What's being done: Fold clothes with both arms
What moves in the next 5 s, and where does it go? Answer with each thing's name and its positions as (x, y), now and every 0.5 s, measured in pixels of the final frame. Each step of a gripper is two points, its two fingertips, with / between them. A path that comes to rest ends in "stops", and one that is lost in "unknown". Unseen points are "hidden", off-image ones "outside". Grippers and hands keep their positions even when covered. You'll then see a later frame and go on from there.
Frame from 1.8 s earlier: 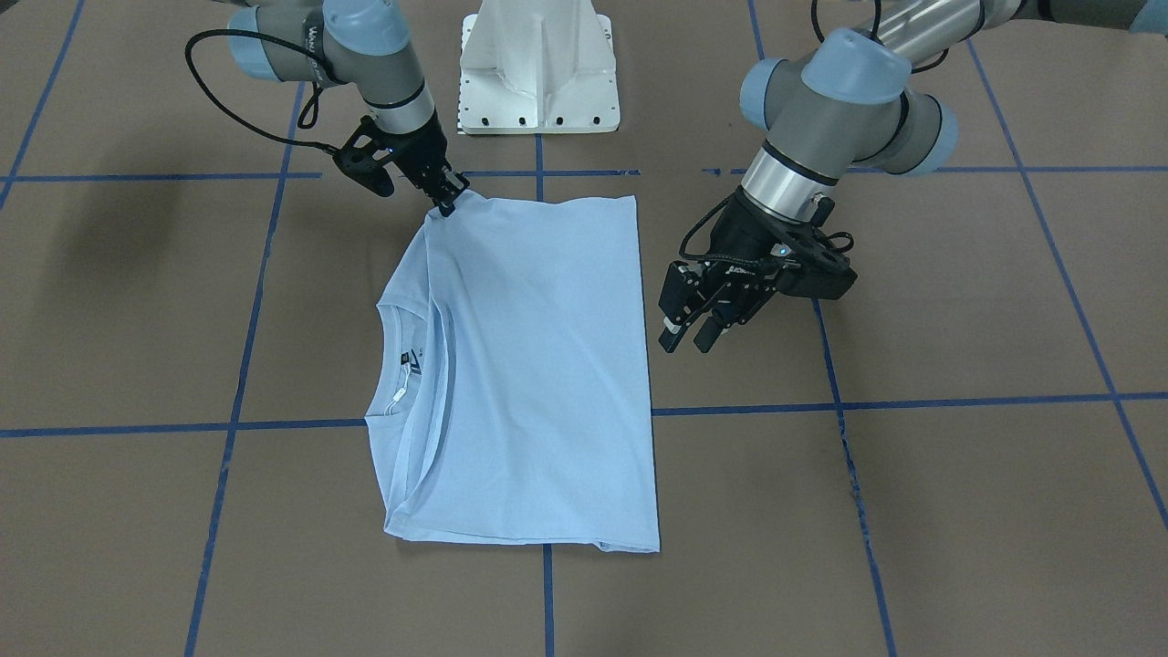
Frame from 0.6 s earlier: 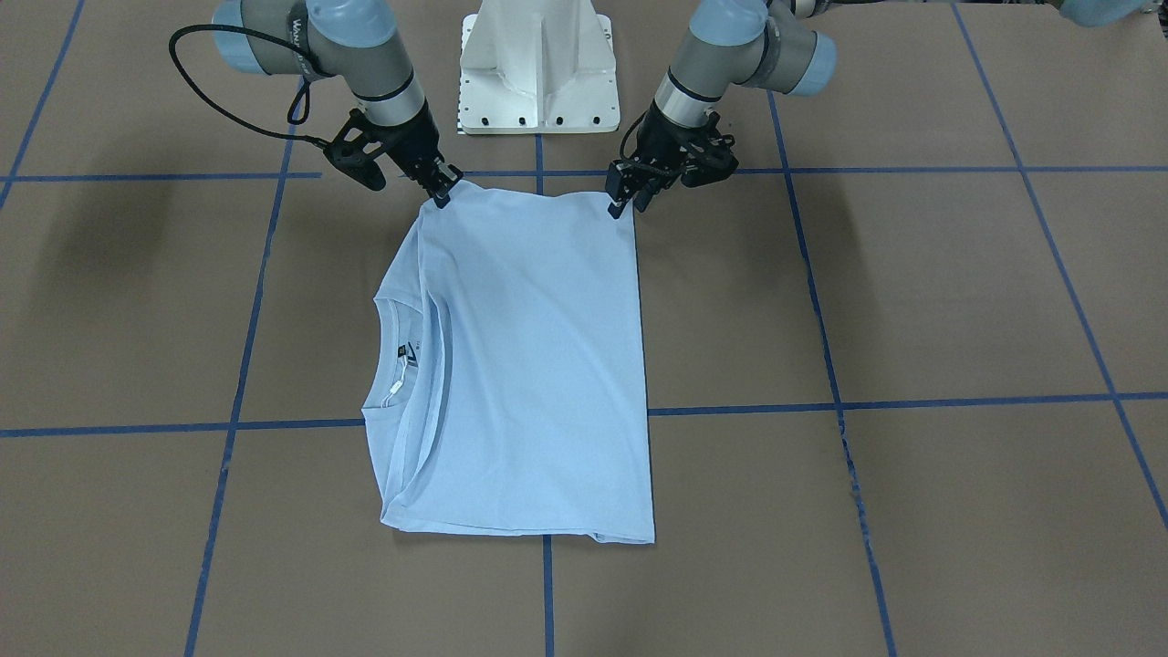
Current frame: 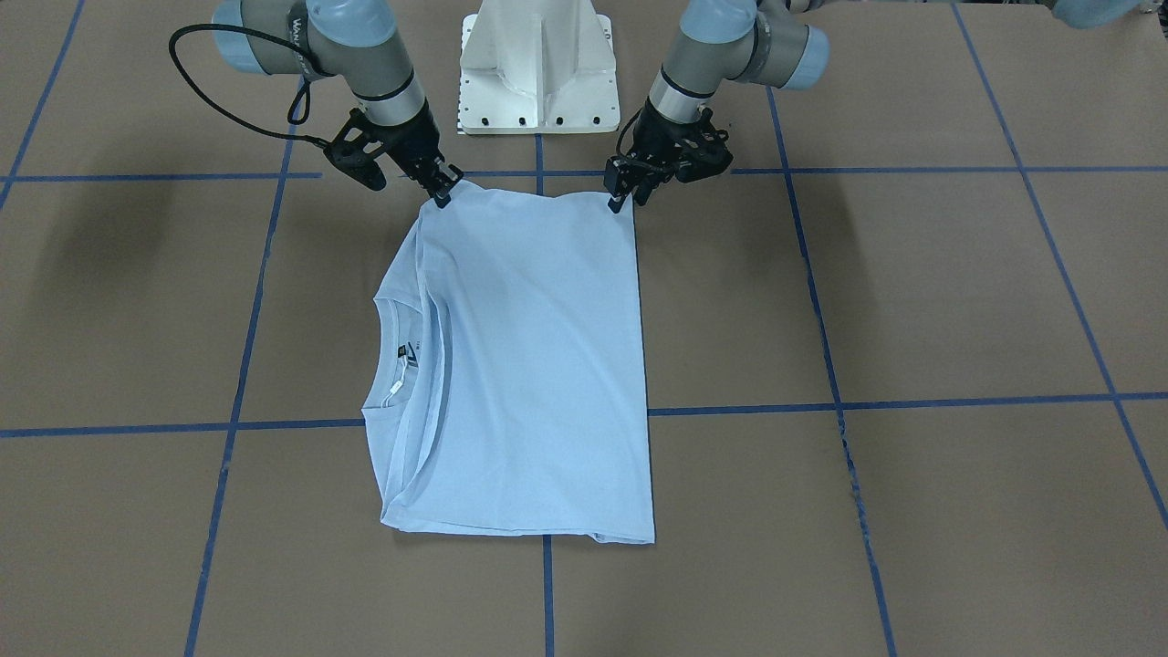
light blue T-shirt: (518, 370) (518, 370) (518, 370) (522, 351) (528, 302) (529, 316) (529, 342) (531, 357) (534, 366) stops
robot's left gripper: (635, 210)/(611, 217) (634, 207)/(610, 214) (621, 203)/(617, 204) (616, 180)/(615, 180) (591, 109)/(590, 109) (601, 159)/(600, 159) (633, 260)/(631, 260) (657, 304)/(656, 305) (678, 379)/(677, 379) (740, 480)/(713, 483) (730, 417)/(701, 416)
robot's right gripper: (444, 206)/(442, 205) (444, 206)/(442, 205) (443, 206)/(441, 205) (439, 198)/(437, 197) (431, 164)/(429, 162) (416, 203)/(414, 202) (422, 297)/(420, 295) (449, 347)/(447, 344) (455, 414)/(449, 407) (459, 502)/(413, 464) (421, 443)/(370, 406)

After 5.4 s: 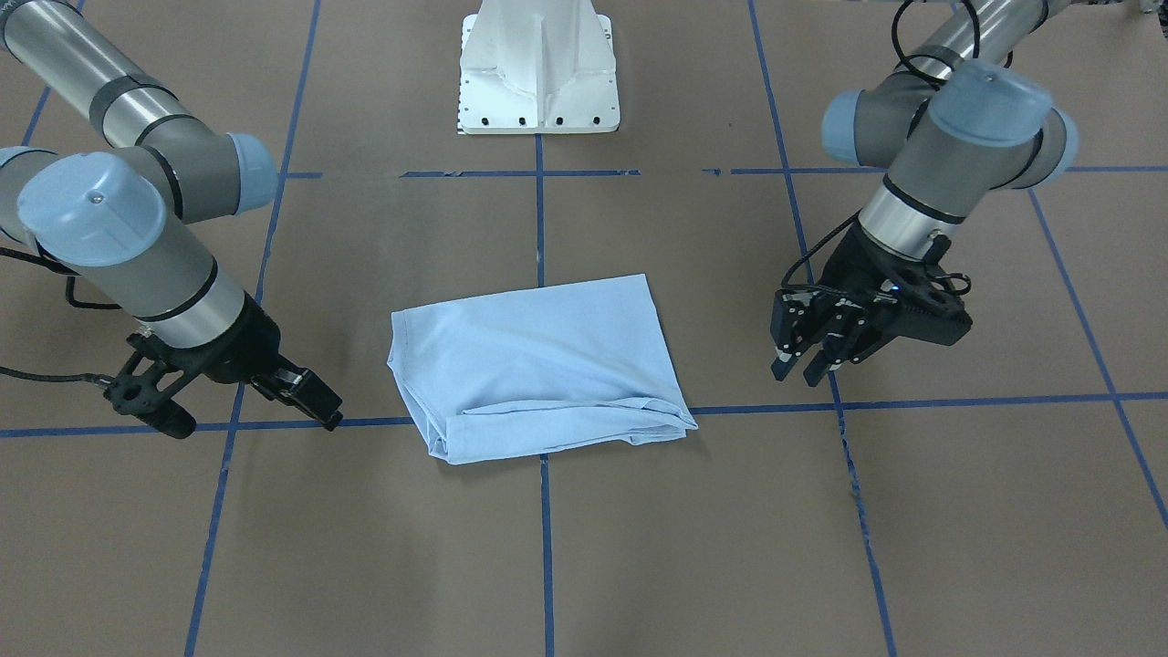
robot's left gripper: (800, 387)/(770, 382) (836, 382)/(806, 376) (837, 382)/(807, 376) (838, 381)/(808, 374) (823, 383)/(794, 378) (747, 382)/(720, 379) (875, 400)/(844, 391) (1153, 375)/(1105, 363) outside outside outside
robot's right gripper: (337, 424)/(283, 396) (383, 381)/(360, 372) (468, 366)/(468, 366) (471, 421)/(471, 421) (407, 501)/(407, 501) (288, 514)/(288, 514) (35, 474)/(35, 474) outside outside outside outside

